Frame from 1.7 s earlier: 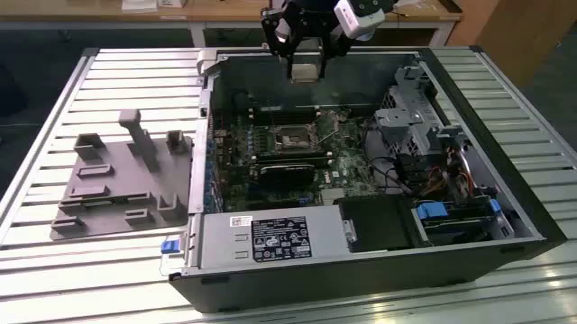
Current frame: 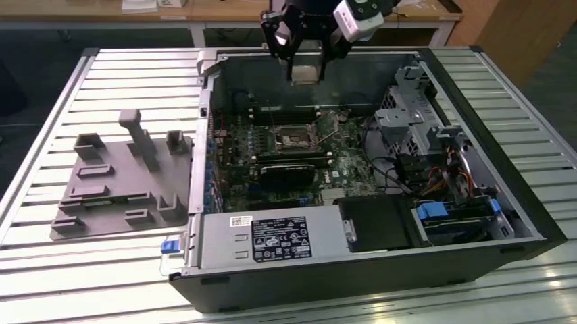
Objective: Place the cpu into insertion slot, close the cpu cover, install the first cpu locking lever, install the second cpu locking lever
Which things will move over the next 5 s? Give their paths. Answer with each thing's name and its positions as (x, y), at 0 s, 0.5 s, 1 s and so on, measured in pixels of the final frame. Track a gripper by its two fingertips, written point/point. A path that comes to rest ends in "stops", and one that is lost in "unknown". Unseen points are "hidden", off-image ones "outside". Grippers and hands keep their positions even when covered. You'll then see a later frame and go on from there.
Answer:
silver CPU chip: (305, 75) (304, 78) (304, 81) (303, 84) (303, 87) (303, 90) (303, 92) (302, 94) (302, 97) stops
gripper: (317, 84)/(291, 84) (317, 87)/(291, 87) (317, 91)/(291, 91) (316, 95)/(291, 95) (315, 96)/(290, 96) (314, 97)/(290, 97) (314, 100)/(289, 100) (313, 102)/(289, 102) (314, 104)/(290, 103) stops

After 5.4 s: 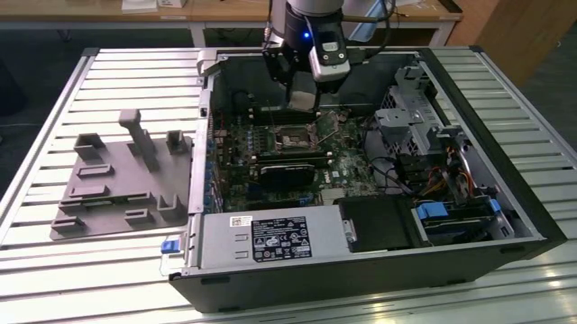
silver CPU chip: (302, 101) (302, 102) (302, 103) (302, 104) (302, 106) (302, 107) (302, 108) (302, 109) stops
gripper: (315, 110)/(292, 105) (315, 112)/(292, 105) (315, 114)/(293, 105) (315, 115)/(294, 106) (315, 117)/(295, 106) (315, 119)/(296, 107) (314, 121)/(298, 108) (314, 122)/(299, 109) (313, 124)/(300, 110) stops

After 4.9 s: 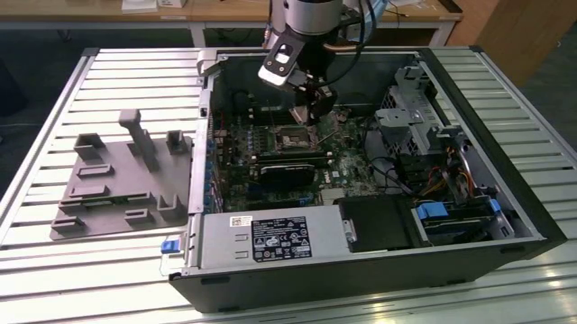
silver CPU chip: (302, 113) (302, 115) (302, 116) (303, 118) (302, 120) (301, 122) (299, 123) (299, 125) stops
gripper: (312, 127)/(302, 112) (311, 129)/(303, 113) (310, 132)/(304, 115) (309, 134)/(305, 117) (305, 135)/(302, 119) (304, 137)/(301, 120) (304, 139)/(300, 122) (303, 140)/(300, 124) (303, 141)/(299, 125) stops

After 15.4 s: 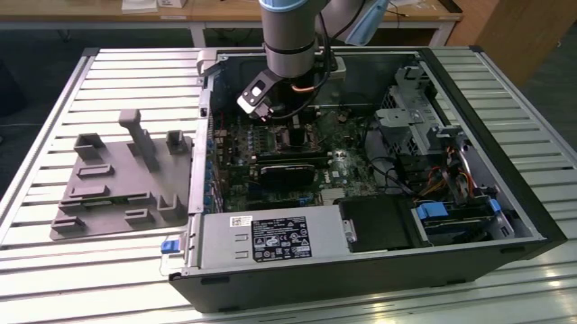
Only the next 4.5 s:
gripper: (296, 150)/(294, 132) (296, 150)/(294, 132) (296, 149)/(294, 131) (296, 148)/(294, 130) (296, 148)/(294, 130) (296, 147)/(294, 130) (296, 144)/(295, 135) (295, 141)/(295, 138) stops

